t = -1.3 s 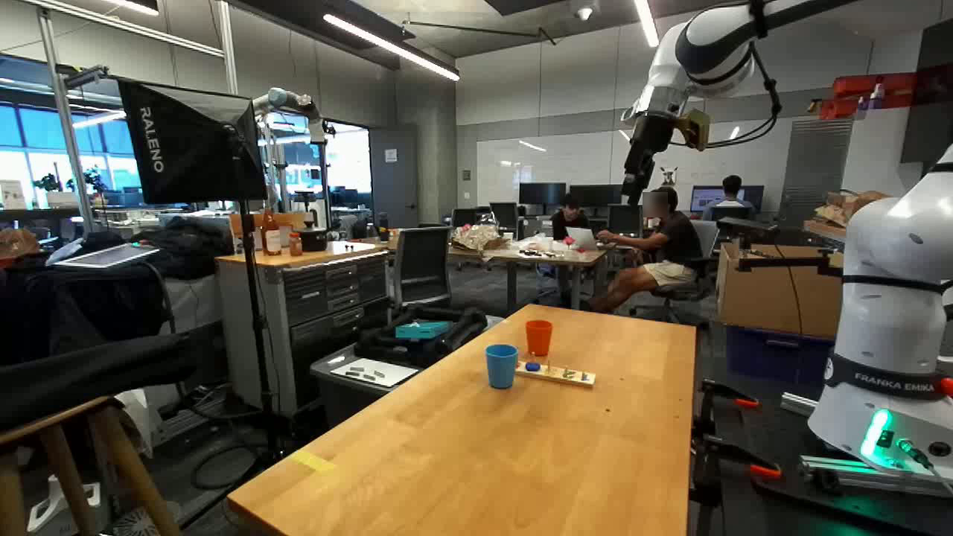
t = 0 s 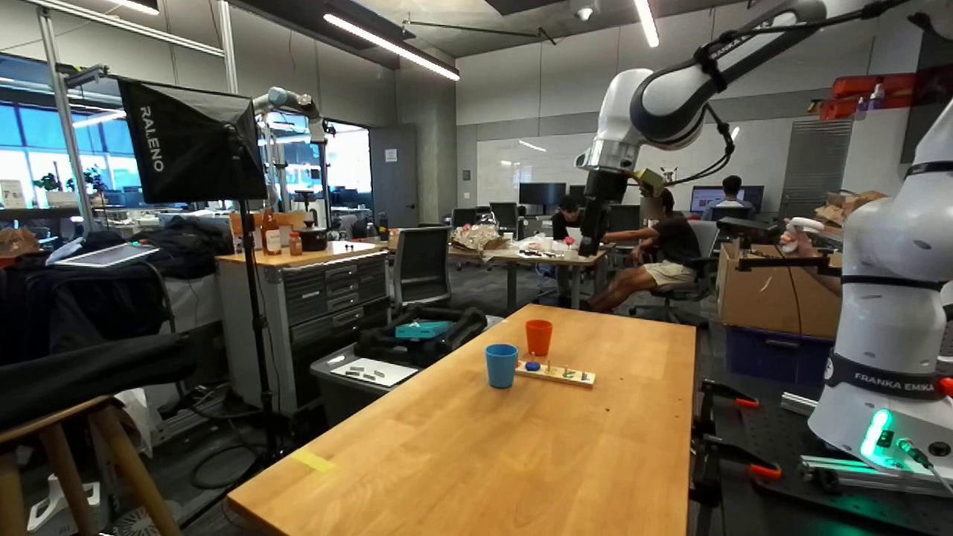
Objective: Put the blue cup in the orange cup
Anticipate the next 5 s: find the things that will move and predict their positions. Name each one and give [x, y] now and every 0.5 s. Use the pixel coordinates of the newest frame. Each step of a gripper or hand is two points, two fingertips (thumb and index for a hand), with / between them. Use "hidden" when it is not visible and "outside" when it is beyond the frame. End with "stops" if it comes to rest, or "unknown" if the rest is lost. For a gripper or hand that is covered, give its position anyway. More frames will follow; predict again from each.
blue cup: [502, 366] [502, 366] [502, 366] [502, 366] [497, 367] [494, 363] [492, 349] [510, 315] [534, 297] [540, 302] [541, 314]
operator's hand: [791, 228]/[782, 235] [772, 239]/[763, 246] [754, 250]/[745, 257] [738, 261]/[729, 267] [749, 264]/[738, 270] [758, 256]/[746, 262] [777, 241]/[767, 248] [806, 246]/[796, 253] [807, 268]/[797, 274] [802, 269]/[792, 275] [808, 257]/[798, 264]
gripper: [591, 254]/[584, 257] [549, 316]/[537, 329] [508, 338]/[490, 355] [490, 354]/[470, 372] [488, 356]/[471, 372] [486, 361]/[481, 365] [483, 355]/[481, 356] [497, 314]/[496, 315] [526, 297]/[524, 298] [532, 304]/[531, 305] [531, 306]/[529, 307]

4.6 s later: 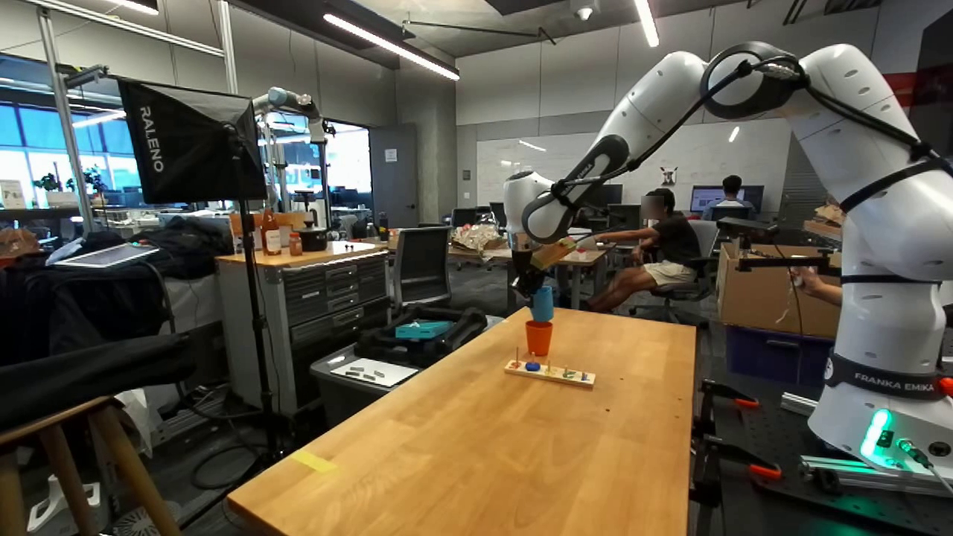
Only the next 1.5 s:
blue cup: [541, 304] [541, 316] [541, 329] [541, 329]
operator's hand: [801, 268]/[791, 274] [810, 255]/[800, 261] [819, 241]/[810, 249] [838, 220]/[830, 228]
gripper: [532, 305]/[531, 306] [532, 306]/[529, 308] [535, 298]/[520, 308] [538, 280]/[521, 290]

